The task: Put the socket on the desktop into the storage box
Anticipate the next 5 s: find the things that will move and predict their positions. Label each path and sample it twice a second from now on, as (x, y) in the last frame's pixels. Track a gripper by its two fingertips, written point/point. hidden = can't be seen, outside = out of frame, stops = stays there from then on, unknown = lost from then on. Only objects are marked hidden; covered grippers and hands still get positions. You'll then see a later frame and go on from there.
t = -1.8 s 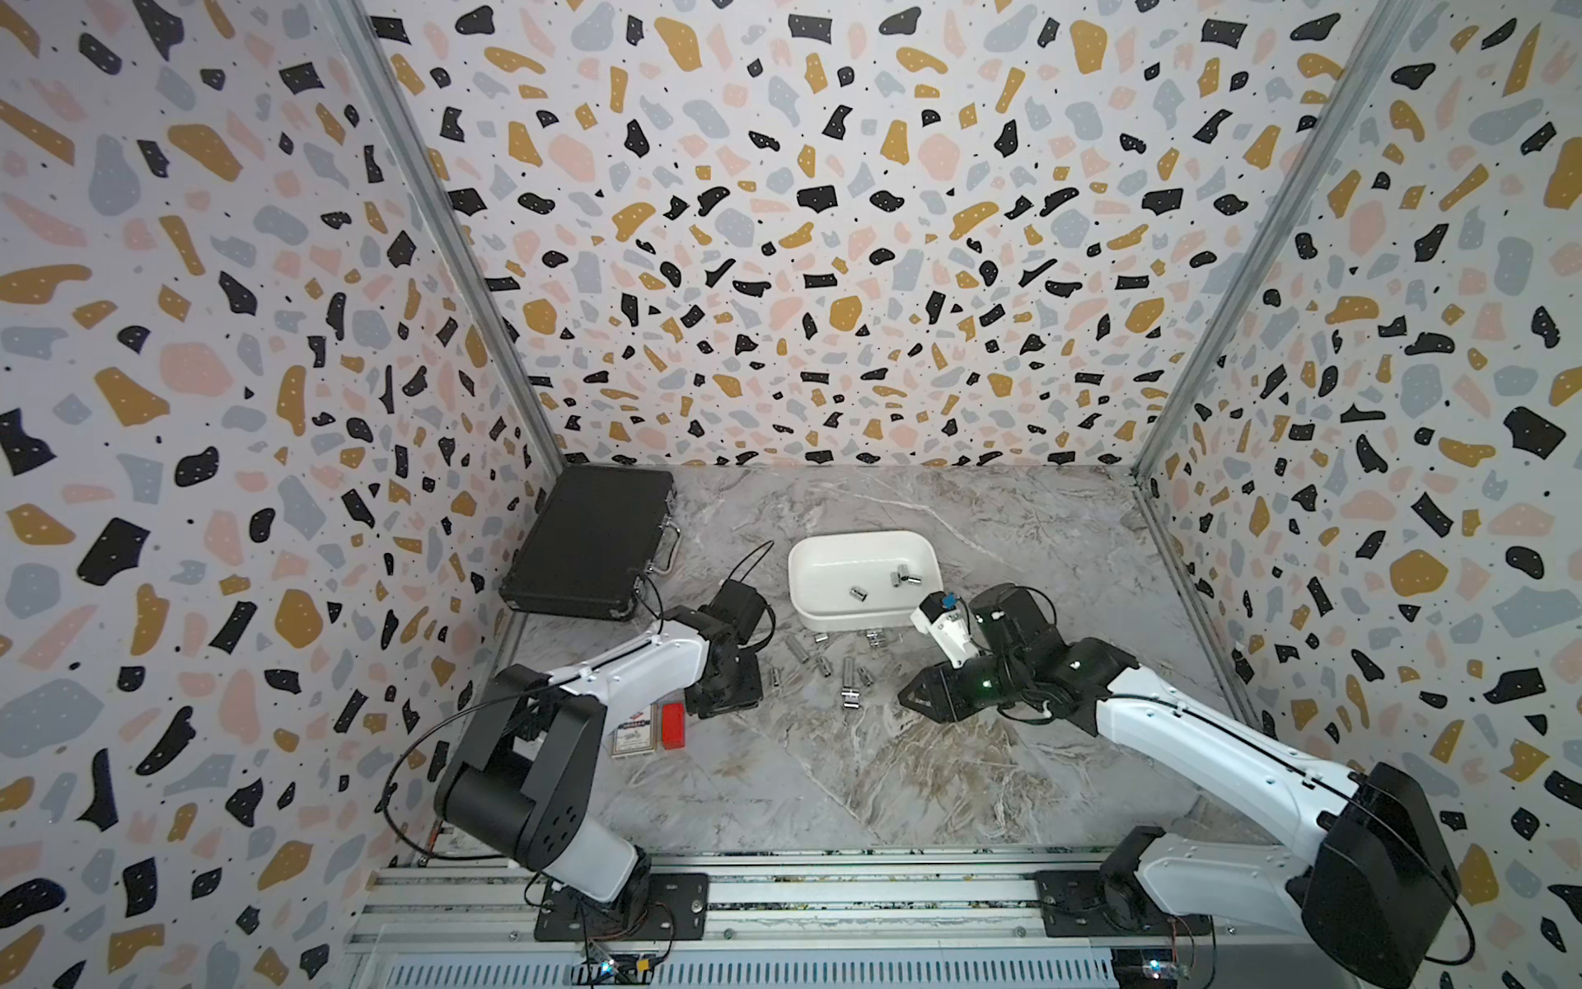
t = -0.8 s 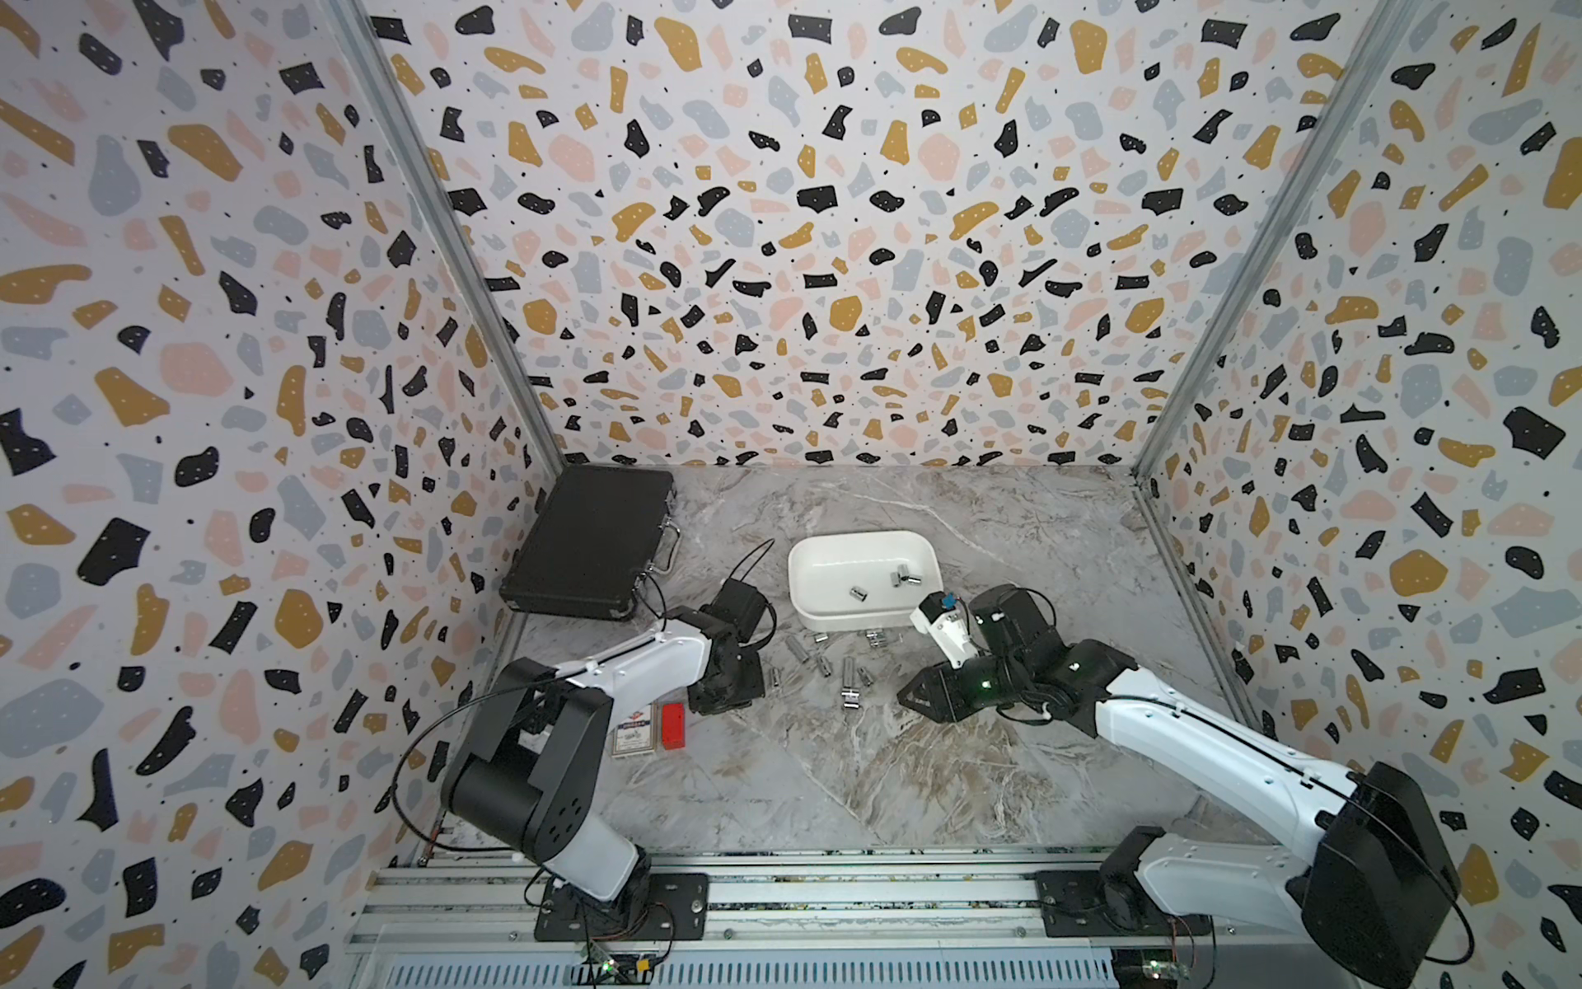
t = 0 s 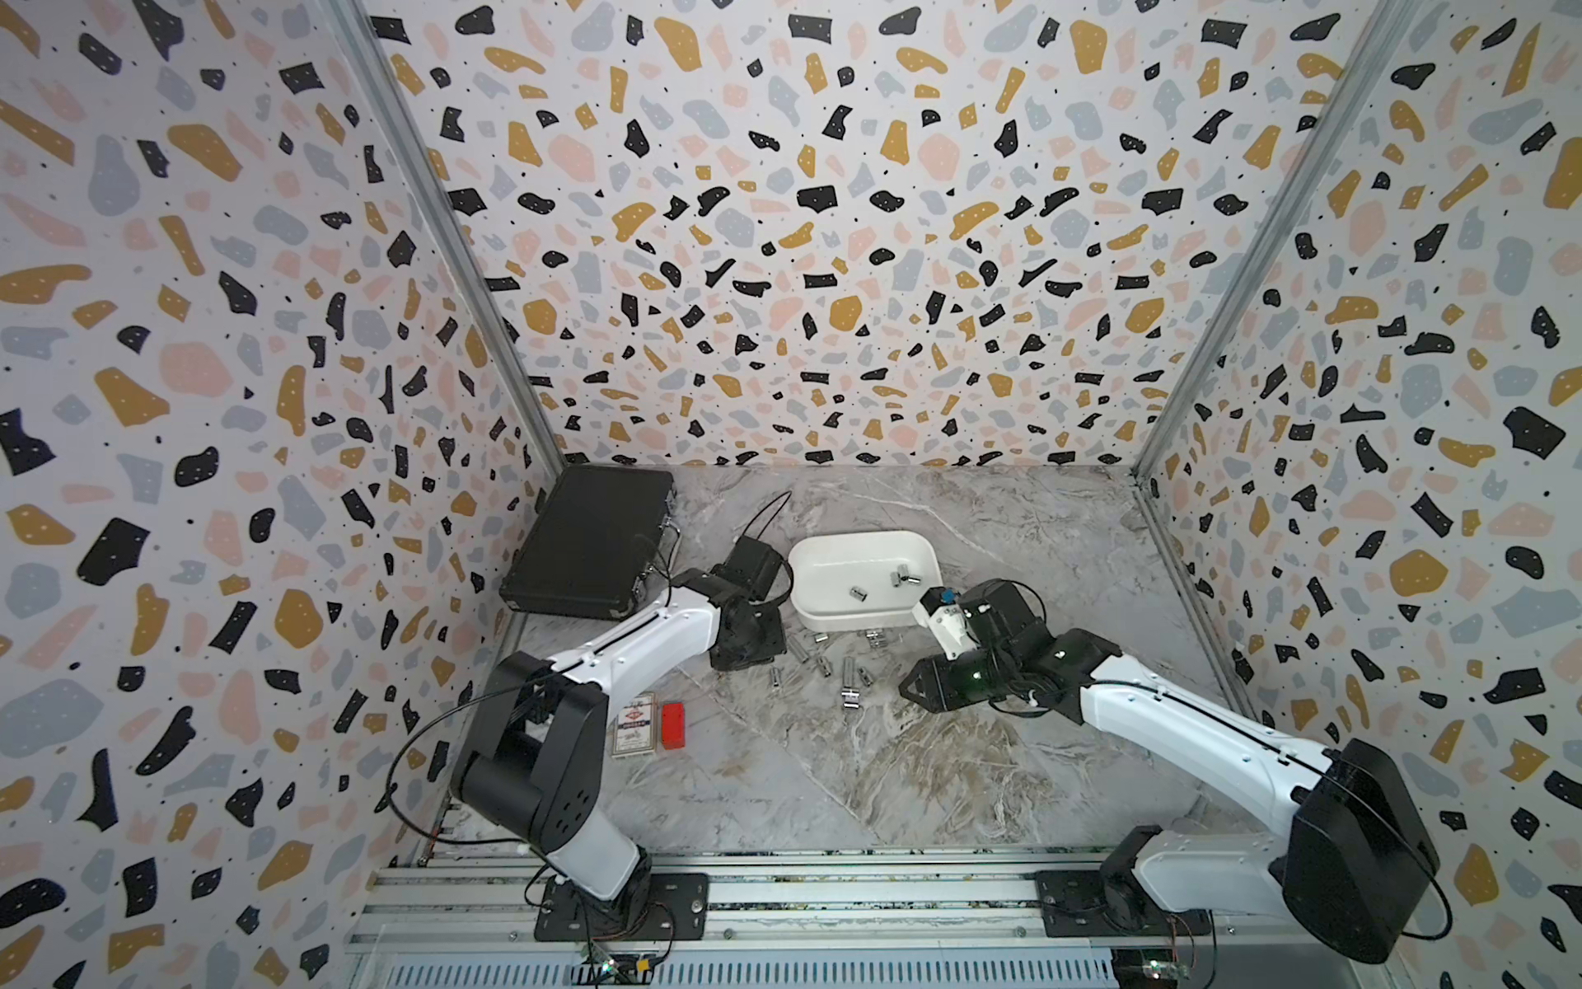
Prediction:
left gripper: (756, 663)/(766, 660) (794, 616)/(803, 613) (817, 594)/(827, 592) (827, 588)/(837, 586) (828, 590)/(842, 588) (825, 588)/(841, 585) (819, 589)/(835, 585) (803, 627)/(815, 618) (788, 665)/(794, 651) (780, 697)/(785, 678) (777, 710)/(782, 690)

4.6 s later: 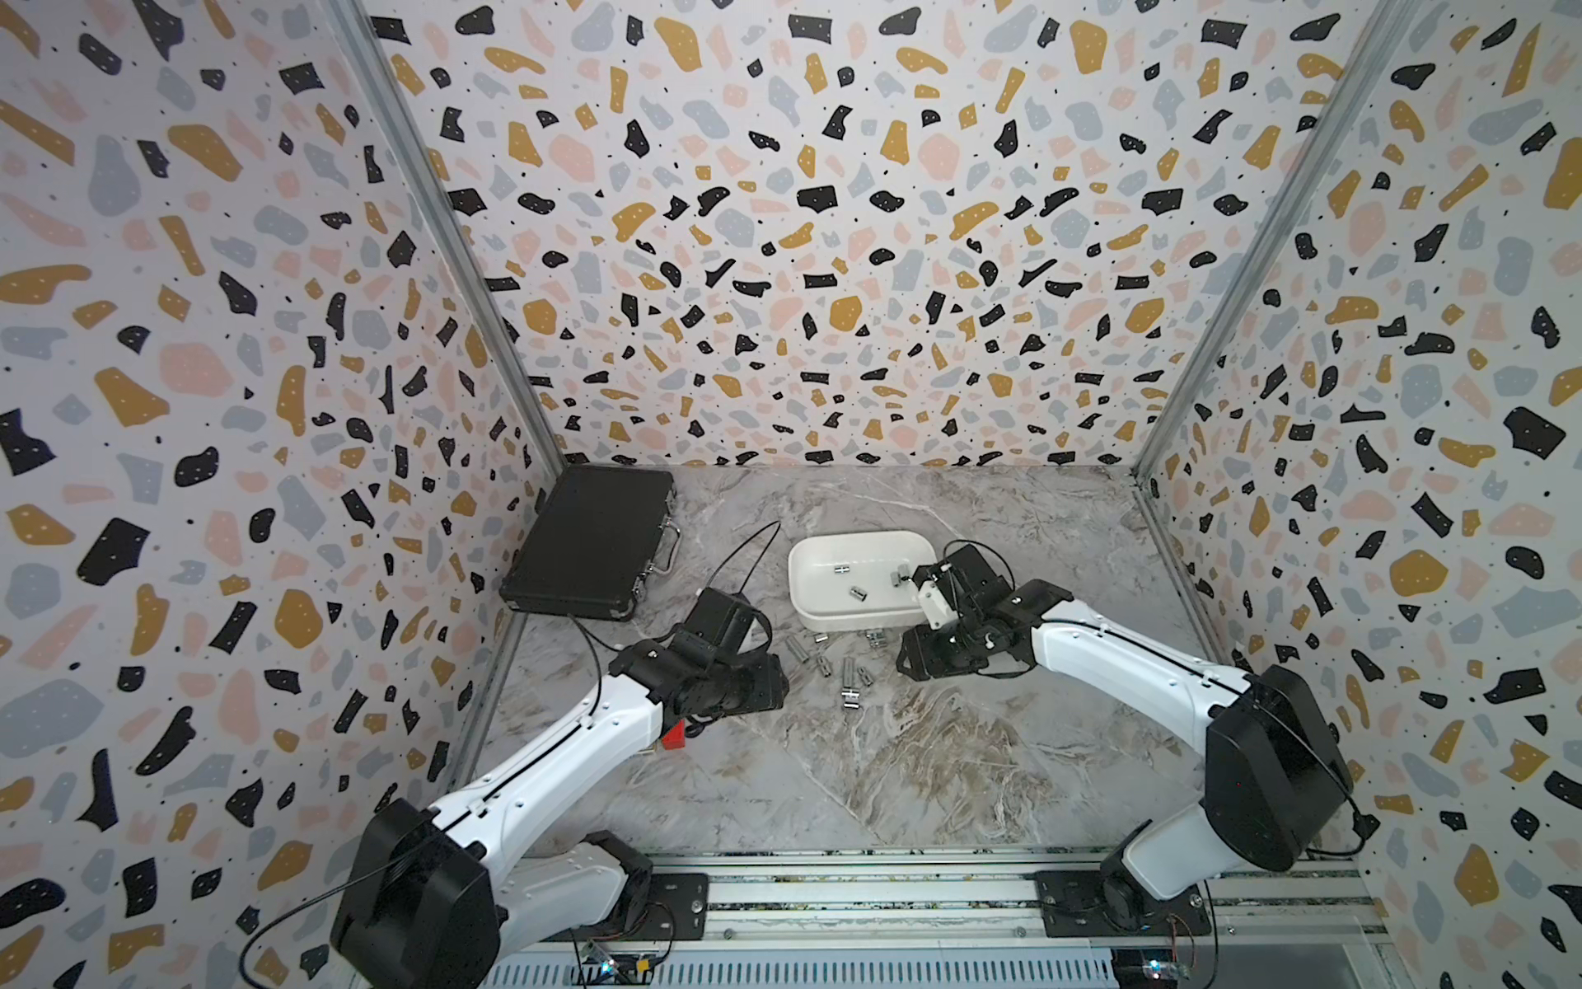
right gripper: (897, 663)/(910, 675) (885, 667)/(898, 678) (872, 671)/(886, 680) (860, 675)/(875, 682) (858, 675)/(872, 680) (860, 675)/(870, 677) (862, 671)/(872, 674) (871, 643)/(881, 646) (882, 598)/(892, 600) (889, 580)/(899, 582) (895, 581)/(906, 584)

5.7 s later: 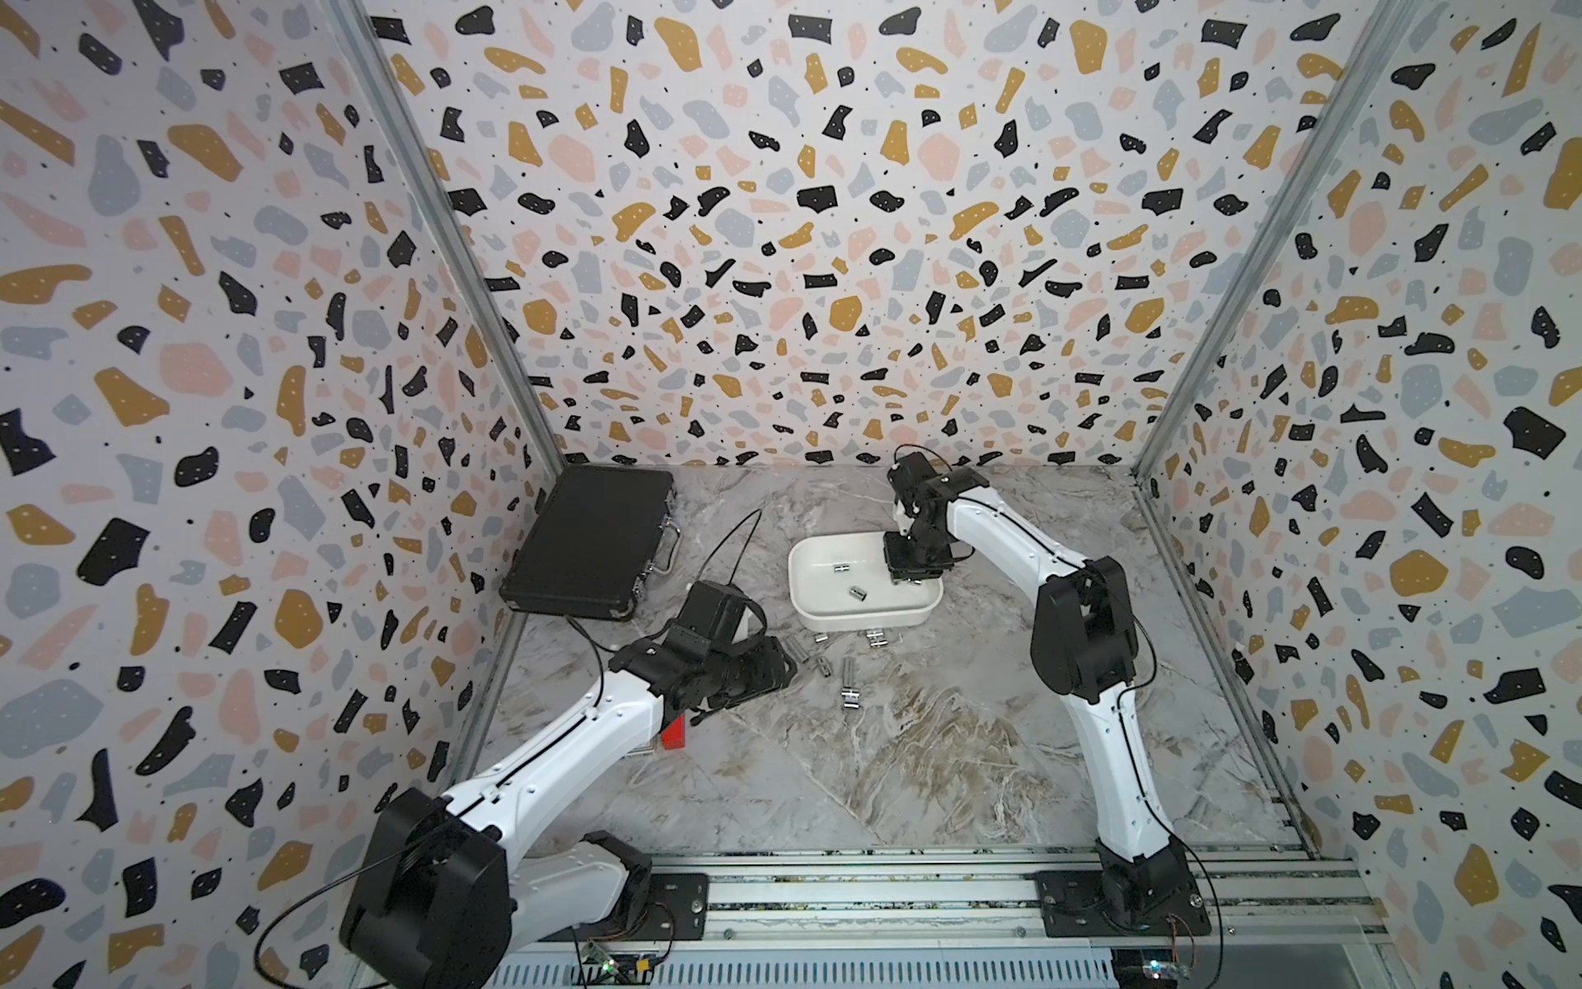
left gripper: (788, 685)/(794, 665) (785, 684)/(790, 667) (779, 680)/(786, 665) (771, 682)/(784, 673) (767, 677)/(784, 671) (765, 677)/(784, 672) (764, 680)/(783, 675) (767, 680)/(781, 677) (769, 680)/(779, 677) (779, 647)/(789, 644) (792, 609)/(802, 607)
right gripper: (895, 581)/(910, 584) (902, 581)/(916, 586) (900, 608)/(912, 621) (905, 645)/(917, 658) (906, 665)/(919, 677) (908, 676)/(920, 688) (910, 680)/(920, 693) (910, 682)/(920, 695) (910, 682)/(920, 695) (916, 678)/(926, 690) (922, 673)/(932, 685)

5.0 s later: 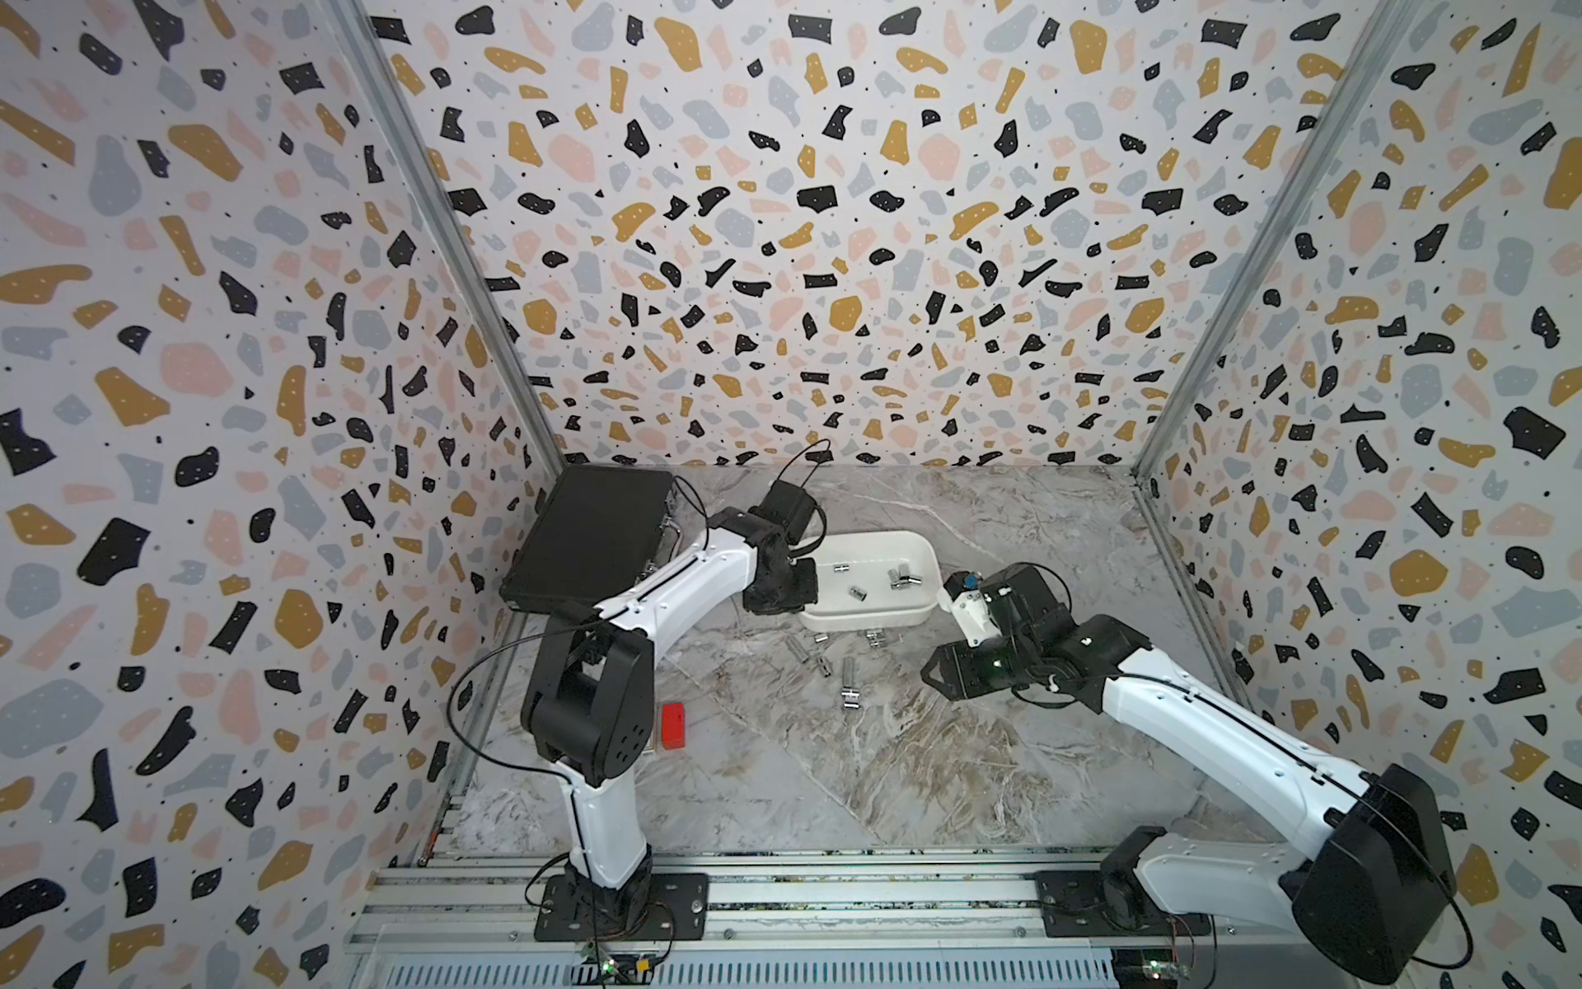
left gripper: (791, 611)/(801, 608) (806, 594)/(816, 592) (816, 588)/(826, 586) (816, 593)/(827, 591) (814, 593)/(831, 588) (801, 596)/(818, 592) (783, 651)/(799, 640) (773, 694)/(784, 675) (772, 714)/(782, 693) stops
right gripper: (922, 673)/(932, 685) (925, 673)/(934, 685) (925, 673)/(934, 685) (925, 673)/(934, 685) (925, 672)/(934, 685) (924, 669)/(933, 681) (916, 662)/(926, 674) (904, 654)/(915, 667) (891, 648)/(904, 660) (878, 643)/(893, 656) (875, 643)/(890, 654)

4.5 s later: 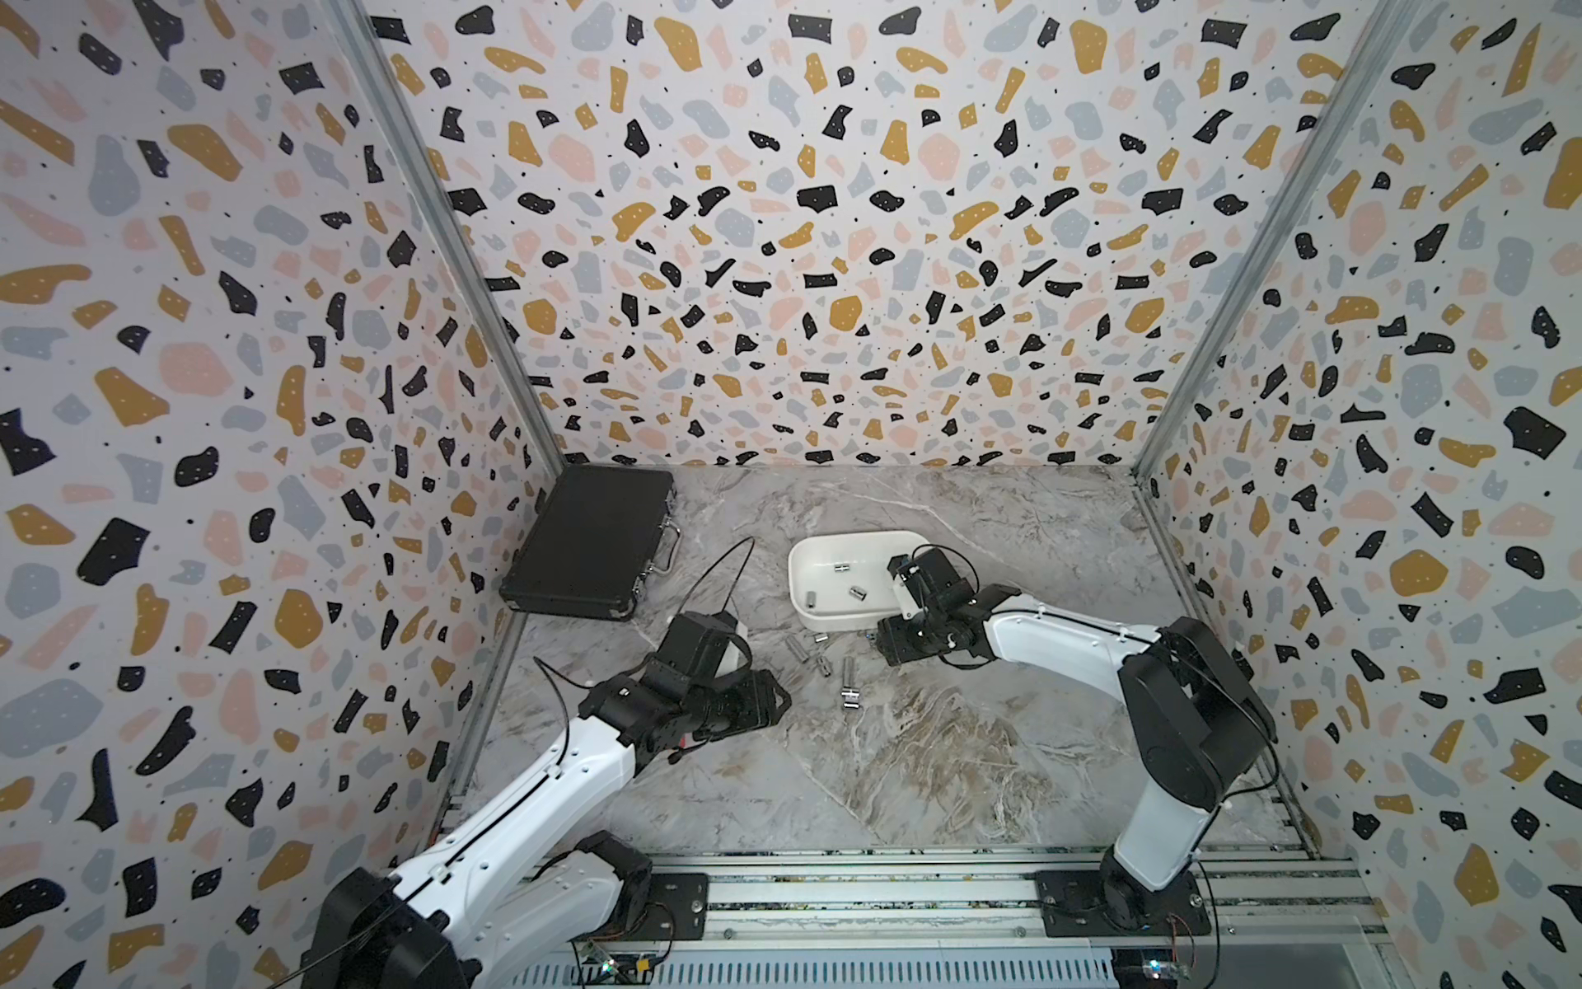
left gripper: (779, 722)/(788, 700) (779, 724)/(788, 701) (779, 726)/(788, 703) (779, 727)/(788, 705) (779, 727)/(788, 705) (780, 726)/(789, 704) (786, 712)/(795, 690) (799, 681)/(806, 662) stops
right gripper: (878, 643)/(892, 655) (875, 643)/(890, 653) (872, 643)/(887, 652) (871, 643)/(884, 650) (873, 643)/(882, 648) (878, 644)/(887, 649) (886, 639)/(896, 644) (887, 621)/(897, 626) (882, 588)/(892, 593) (873, 574)/(882, 579) (870, 576)/(880, 581)

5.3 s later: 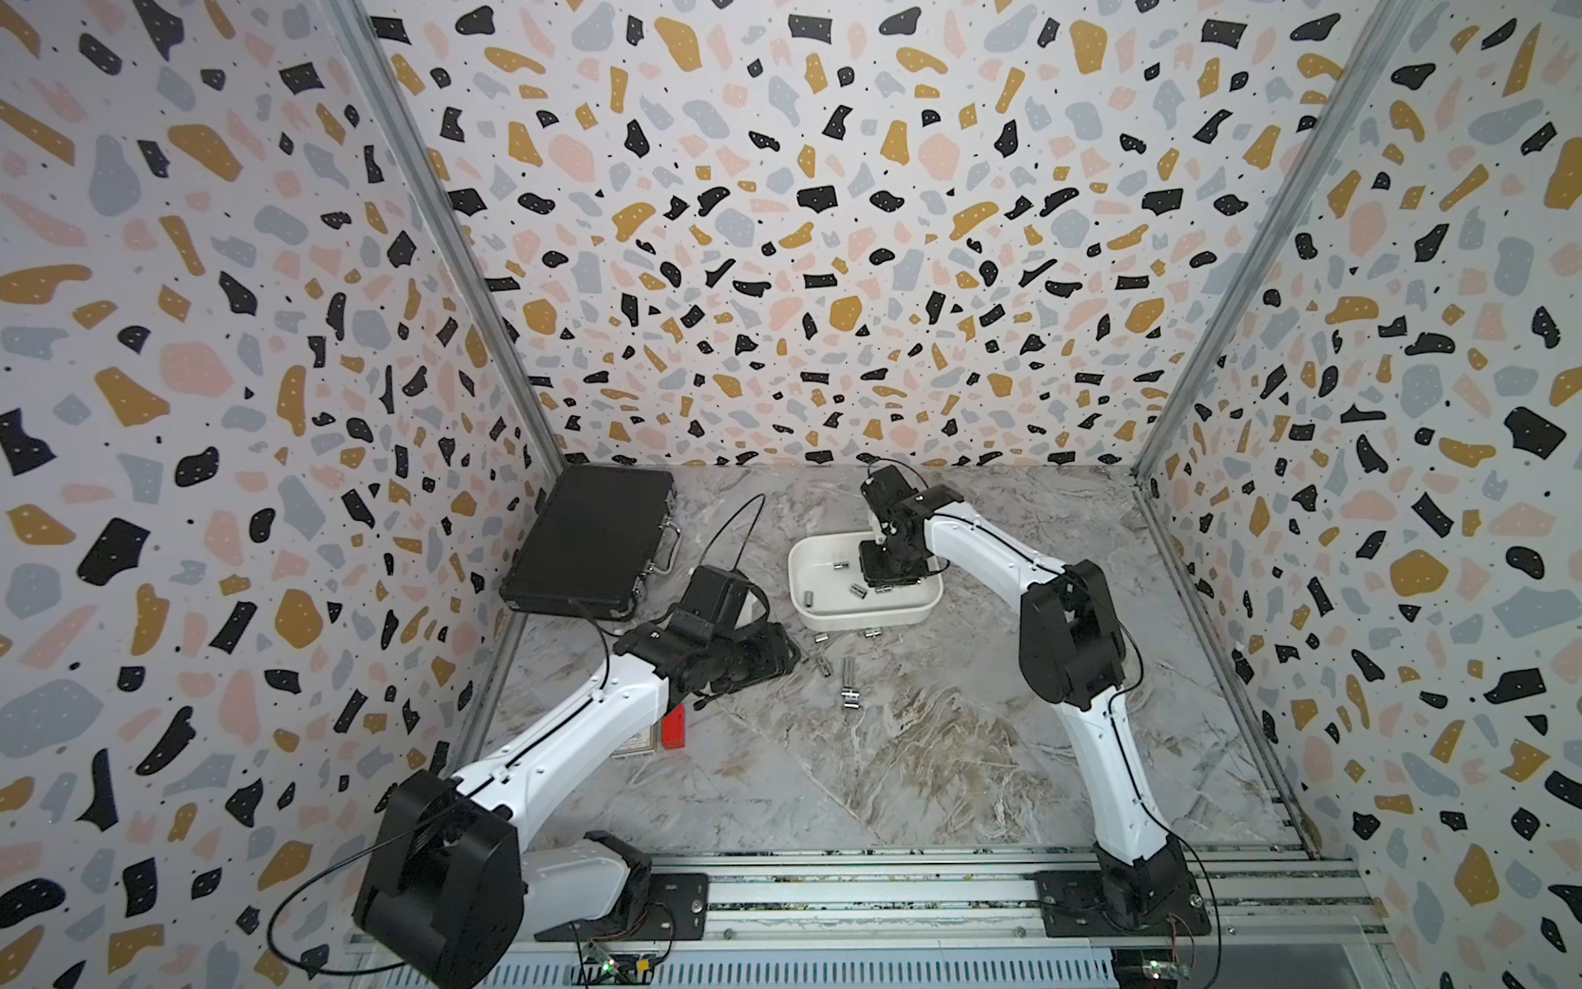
right gripper: (868, 579)/(878, 584) (865, 579)/(882, 584) (874, 576)/(891, 582) (887, 597)/(902, 608) (904, 628)/(917, 640) (917, 651)/(929, 663) (920, 659)/(932, 671) stops

